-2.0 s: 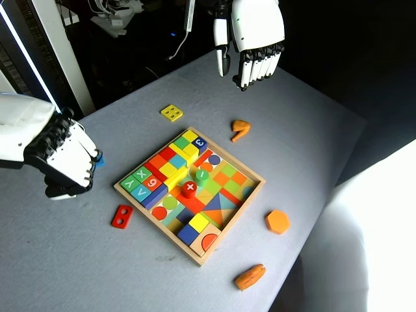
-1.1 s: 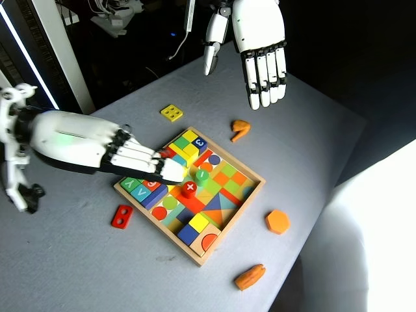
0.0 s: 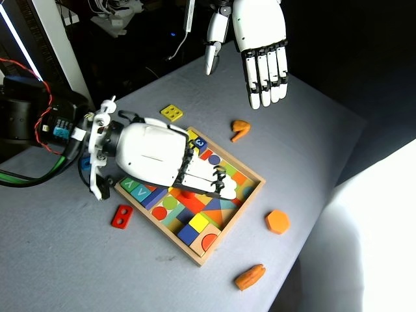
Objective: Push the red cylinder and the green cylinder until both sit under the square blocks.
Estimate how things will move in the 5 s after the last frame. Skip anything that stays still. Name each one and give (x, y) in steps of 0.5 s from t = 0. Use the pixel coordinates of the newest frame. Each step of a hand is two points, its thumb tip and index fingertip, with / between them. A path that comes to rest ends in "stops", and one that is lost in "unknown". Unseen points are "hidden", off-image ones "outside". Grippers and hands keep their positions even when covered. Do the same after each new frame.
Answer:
red cylinder with plus sign: (189, 190) (189, 190) hidden hidden hidden hidden hidden hidden (157, 209) stops
left robot hand: (192, 147)/(229, 180) (195, 147)/(229, 180) (192, 153)/(226, 185) (185, 157)/(219, 189) (171, 161)/(206, 195) (156, 165)/(190, 200) (154, 163)/(187, 198) (170, 154)/(203, 186) (186, 145)/(221, 175) (201, 140)/(236, 168) (203, 141)/(238, 169)

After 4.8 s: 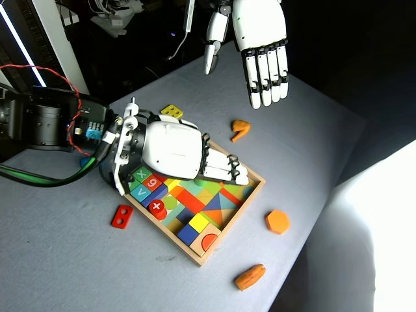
left robot hand: (204, 139)/(240, 169) (202, 143)/(235, 170) (194, 145)/(228, 174) (187, 147)/(222, 177) (182, 145)/(219, 178) (183, 146)/(219, 178) (181, 148)/(217, 181) (177, 153)/(213, 188) (163, 157)/(199, 193) (168, 151)/(207, 188) (171, 151)/(209, 186)

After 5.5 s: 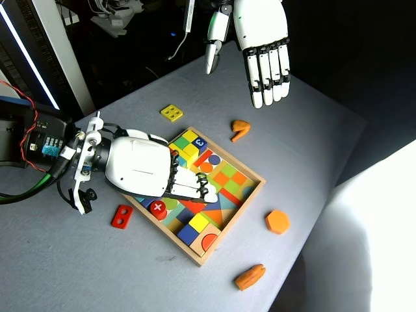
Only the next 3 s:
left robot hand: (173, 153)/(209, 186) (166, 160)/(202, 196) (164, 160)/(200, 195) (161, 159)/(198, 195) (143, 157)/(178, 198) (116, 154)/(145, 203) (88, 150)/(112, 209)

